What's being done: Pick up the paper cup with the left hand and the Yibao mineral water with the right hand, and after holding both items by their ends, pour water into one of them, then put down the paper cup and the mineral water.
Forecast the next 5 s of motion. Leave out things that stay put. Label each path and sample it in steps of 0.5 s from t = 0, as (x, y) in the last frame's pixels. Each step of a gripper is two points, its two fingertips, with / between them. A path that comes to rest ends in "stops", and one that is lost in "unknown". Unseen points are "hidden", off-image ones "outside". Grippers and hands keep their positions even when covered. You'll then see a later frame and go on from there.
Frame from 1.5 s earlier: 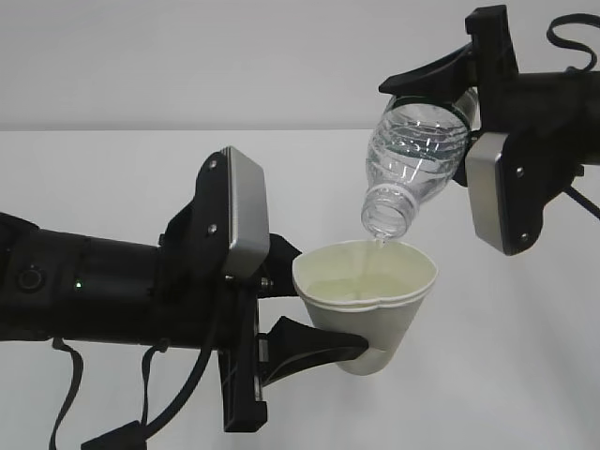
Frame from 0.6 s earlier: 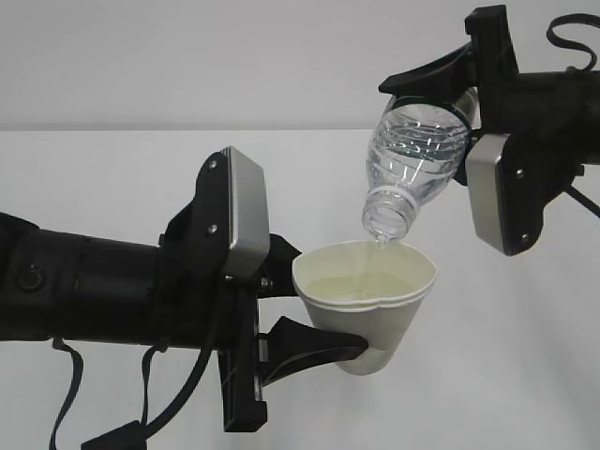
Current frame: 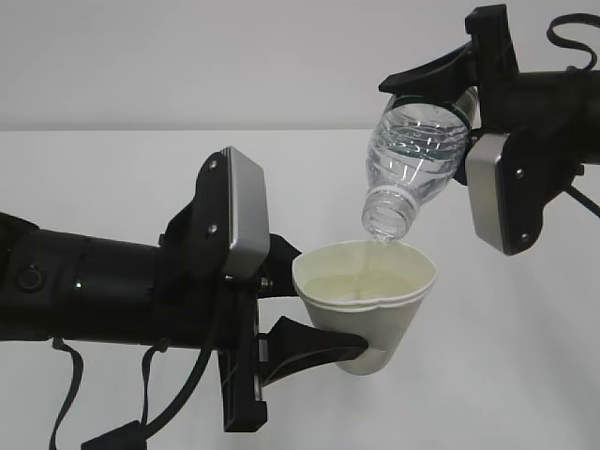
white paper cup: (364, 302) (364, 302) (364, 302) (364, 302) (363, 299) (363, 296) (363, 294) (363, 294) (361, 291) (359, 287) (359, 285)
clear water bottle with green label: (420, 150) (419, 146) (419, 143) (418, 139) (422, 105) (426, 70) (444, 38) (472, 9) (500, 3) (523, 8) (540, 13)
robot's left gripper: (350, 286)/(363, 332) (350, 286)/(363, 332) (350, 286)/(363, 332) (350, 286)/(363, 332) (350, 286)/(363, 332) (350, 281)/(364, 326) (349, 280)/(364, 325) (349, 280)/(364, 325) (347, 278)/(362, 322) (344, 272)/(359, 316) (344, 271)/(359, 316)
robot's right gripper: (394, 136)/(384, 86) (394, 136)/(384, 86) (393, 136)/(385, 85) (392, 137)/(386, 83) (387, 130)/(388, 73) (387, 114)/(396, 54) (399, 70)/(422, 10) (431, 51)/(466, 5) (455, 27)/outside (479, 26)/(525, 9) (498, 27)/(545, 16)

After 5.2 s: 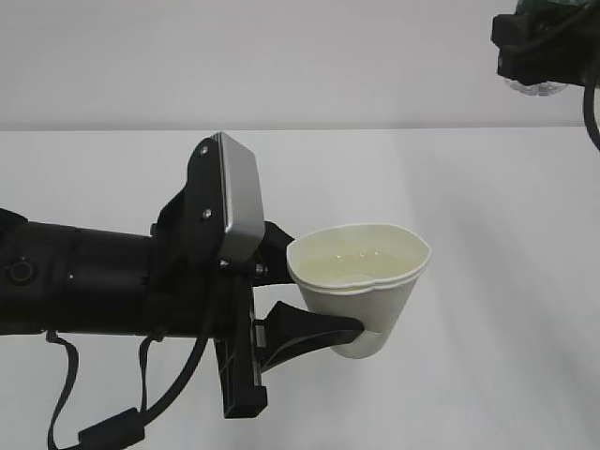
white paper cup: (359, 285) (358, 283) (345, 259) (315, 219) (286, 178) (249, 141) (200, 109) (155, 88) (121, 89) (86, 90) (56, 97)
clear water bottle with green label: (546, 15) (557, 17) stops
robot's left gripper: (344, 271)/(359, 315) (343, 270)/(359, 314) (340, 256)/(358, 296) (329, 235)/(350, 271) (288, 180)/(312, 210) (236, 138)/(262, 161) (173, 98)/(200, 117) (145, 87)/(174, 104) (107, 80)/(137, 94) (76, 94)/(107, 104) (36, 104)/(69, 109)
robot's right gripper: (500, 29)/(547, 17) (511, 32)/(559, 18) stops

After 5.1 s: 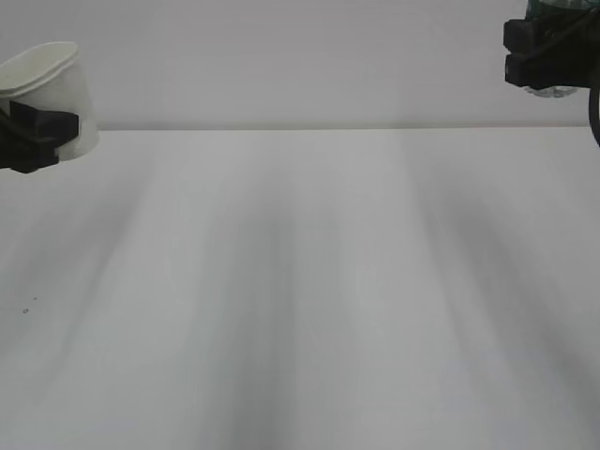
white paper cup: (50, 100) (36, 103) (50, 129) (54, 137) (61, 147) (74, 164) (77, 169) (75, 177) (72, 182) (70, 185) (72, 195)
robot's left gripper: (29, 106)/(61, 111) (14, 106)/(47, 112) (34, 132)/(66, 138) (47, 143)/(78, 150) (48, 148)/(77, 152) (63, 166)/(91, 171) (63, 173)/(91, 179) (60, 182)/(88, 187) (57, 182)/(85, 188) (54, 184)/(82, 188) (57, 196)/(85, 199)
robot's right gripper: (512, 34)/(560, 18) (511, 34)/(560, 19) (511, 34)/(560, 19) (511, 35)/(559, 19) (511, 35)/(559, 19) (511, 35)/(559, 19) (511, 35)/(559, 20) (511, 36)/(559, 20) (510, 39)/(558, 23) (509, 43)/(557, 27) (508, 47)/(555, 31)

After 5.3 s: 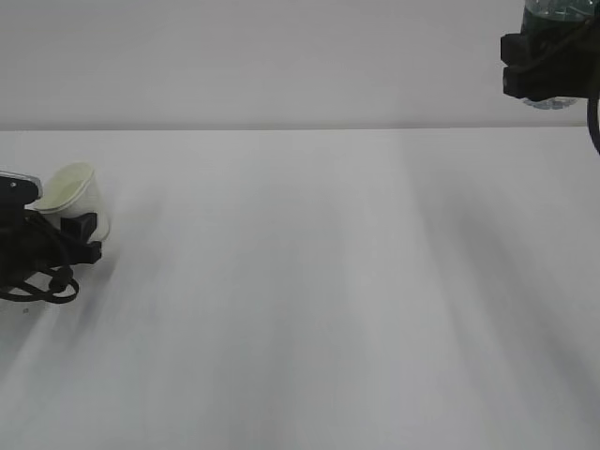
robot's left gripper: (58, 209)/(86, 211) (59, 205)/(87, 207) (58, 204)/(87, 207) (58, 204)/(87, 207) (57, 204)/(88, 207) (54, 204)/(91, 207) (54, 216)/(91, 219) (52, 209)/(90, 212) (45, 230)/(89, 234) (35, 247)/(80, 249) (20, 236)/(67, 238)

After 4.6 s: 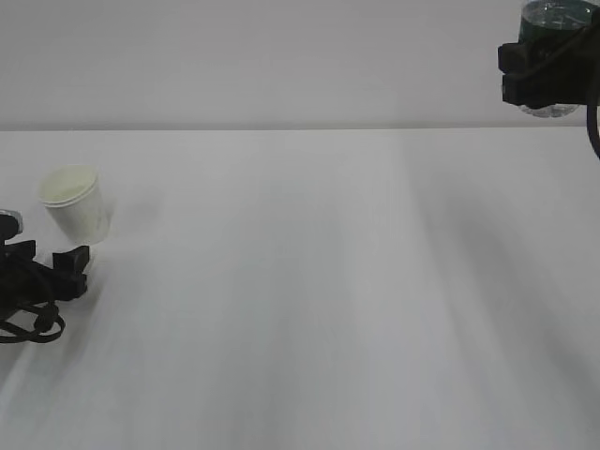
clear water bottle with green label: (556, 37) (556, 37) (556, 37) (556, 37) (559, 37) (560, 38) (561, 39) (553, 48) (542, 61) (525, 76) (515, 90)
robot's left gripper: (33, 244)/(78, 246) (18, 235)/(65, 237) (7, 215)/(55, 217) outside/(38, 176) outside/(12, 137) outside outside outside outside outside outside
robot's right gripper: (506, 58)/(552, 41) (506, 58)/(552, 41) (506, 58)/(552, 42) (505, 58)/(552, 42) (509, 57)/(556, 44) (512, 57)/(559, 46) (511, 59)/(559, 47) (511, 60)/(558, 47) (495, 91)/(540, 79) (483, 110)/(526, 96) (477, 120)/(518, 108)

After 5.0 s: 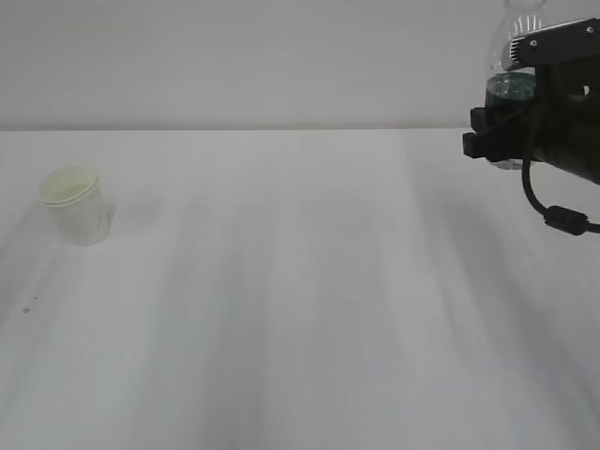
clear water bottle with green label: (515, 90) (502, 100) (490, 111) (494, 121) (504, 129) (504, 148) (494, 166) (486, 171) (479, 175) (471, 179) (464, 182)
robot's right gripper: (477, 120)/(518, 108) (466, 137)/(504, 128) (454, 139)/(490, 130) (458, 153)/(493, 145) (466, 151)/(503, 143) (465, 165)/(501, 157) (457, 191)/(492, 184) (451, 187)/(485, 182) (443, 190)/(476, 186) (435, 200)/(466, 195) (427, 203)/(458, 196)

